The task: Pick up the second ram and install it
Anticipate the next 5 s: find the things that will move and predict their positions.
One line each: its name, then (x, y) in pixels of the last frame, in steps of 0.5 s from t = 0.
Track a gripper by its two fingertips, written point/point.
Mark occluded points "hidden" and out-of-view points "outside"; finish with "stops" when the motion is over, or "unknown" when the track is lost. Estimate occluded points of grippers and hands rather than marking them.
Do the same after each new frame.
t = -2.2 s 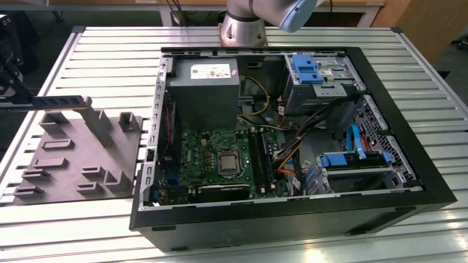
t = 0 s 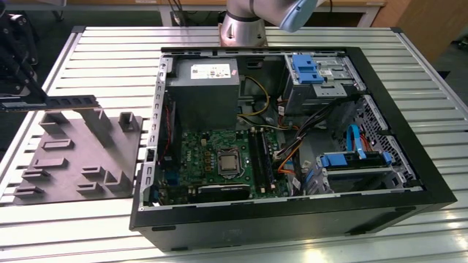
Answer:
blue RAM stick: (48, 103) (51, 103) (54, 103) (56, 103) (59, 103) (60, 103) (61, 103) (62, 103) (64, 103) (66, 102) (68, 102)
gripper: (35, 98)/(35, 99) (38, 98)/(37, 99) (41, 98)/(41, 99) (45, 98)/(44, 99) (47, 98)/(46, 99) (48, 98)/(48, 99) (49, 98)/(49, 99) (50, 98)/(50, 99) (53, 98)/(52, 99) (55, 98)/(54, 99) (57, 98)/(57, 99)

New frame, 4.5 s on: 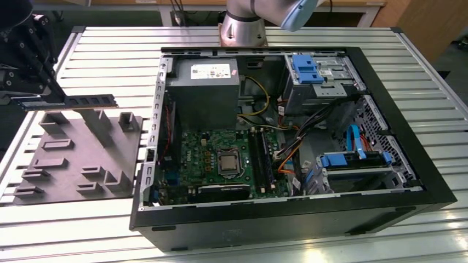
blue RAM stick: (66, 102) (68, 102) (70, 102) (73, 102) (76, 102) (79, 102) (83, 102) (86, 101) (89, 101) (92, 101) (95, 101)
gripper: (55, 98)/(54, 99) (57, 98)/(57, 99) (60, 98)/(59, 99) (63, 97)/(62, 98) (65, 97)/(65, 98) (69, 97)/(69, 98) (73, 97)/(73, 98) (76, 97)/(75, 98) (78, 97)/(77, 98) (81, 97)/(80, 98) (84, 97)/(84, 98)

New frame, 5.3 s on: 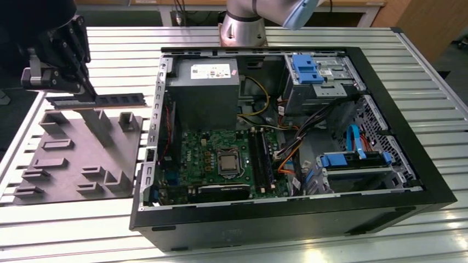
blue RAM stick: (97, 101) (101, 101) (104, 101) (107, 101) (110, 101) (113, 100) (117, 100) (120, 100) (124, 100) (127, 100) (131, 100)
gripper: (86, 97)/(86, 98) (90, 97)/(90, 98) (94, 96)/(93, 97) (97, 96)/(97, 97) (100, 96)/(100, 97) (104, 96)/(104, 97) (108, 96)/(108, 97) (112, 96)/(112, 97) (116, 96)/(115, 97) (119, 96)/(119, 96) (123, 95)/(123, 96)

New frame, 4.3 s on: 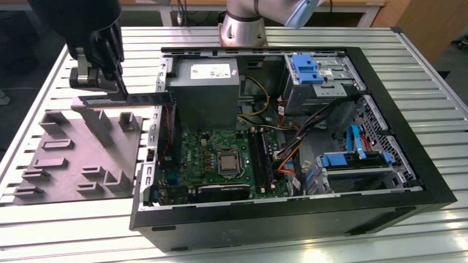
blue RAM stick: (126, 100) (129, 100) (133, 100) (137, 100) (141, 99) (145, 99) (148, 99) (150, 99) (154, 99) (157, 99) (159, 99)
gripper: (118, 96)/(118, 97) (121, 95)/(121, 96) (125, 95)/(125, 96) (129, 95)/(129, 96) (132, 95)/(132, 96) (136, 95)/(135, 96) (139, 95)/(139, 96) (142, 95)/(142, 96) (145, 95)/(145, 96) (148, 95)/(148, 95) (151, 94)/(151, 95)

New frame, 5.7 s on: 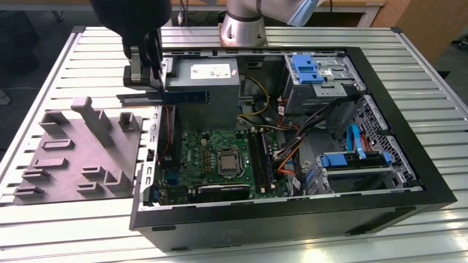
blue RAM stick: (164, 99) (166, 99) (169, 99) (172, 99) (174, 98) (177, 98) (179, 98) (182, 98) (185, 98) (188, 97) (192, 97)
gripper: (155, 94)/(155, 95) (158, 94)/(158, 95) (161, 94)/(161, 95) (164, 94)/(163, 95) (166, 94)/(166, 95) (169, 94)/(169, 95) (172, 94)/(171, 95) (174, 94)/(174, 95) (177, 94)/(177, 94) (180, 93)/(180, 94) (183, 93)/(183, 94)

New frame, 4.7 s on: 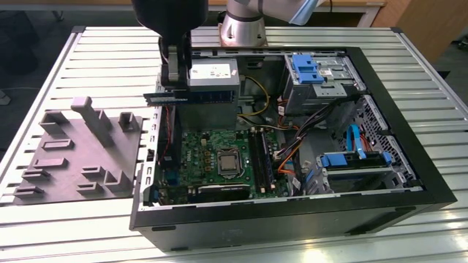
blue RAM stick: (189, 97) (193, 97) (197, 97) (200, 97) (204, 97) (207, 97) (209, 97) (212, 97) (214, 98) (217, 99) (219, 100)
gripper: (181, 93)/(181, 94) (184, 93)/(184, 94) (188, 93)/(188, 94) (191, 93)/(191, 94) (196, 93)/(196, 94) (201, 93)/(201, 94) (205, 93)/(205, 94) (207, 93)/(207, 94) (208, 93)/(208, 94) (211, 94)/(211, 95) (213, 95)/(213, 96)

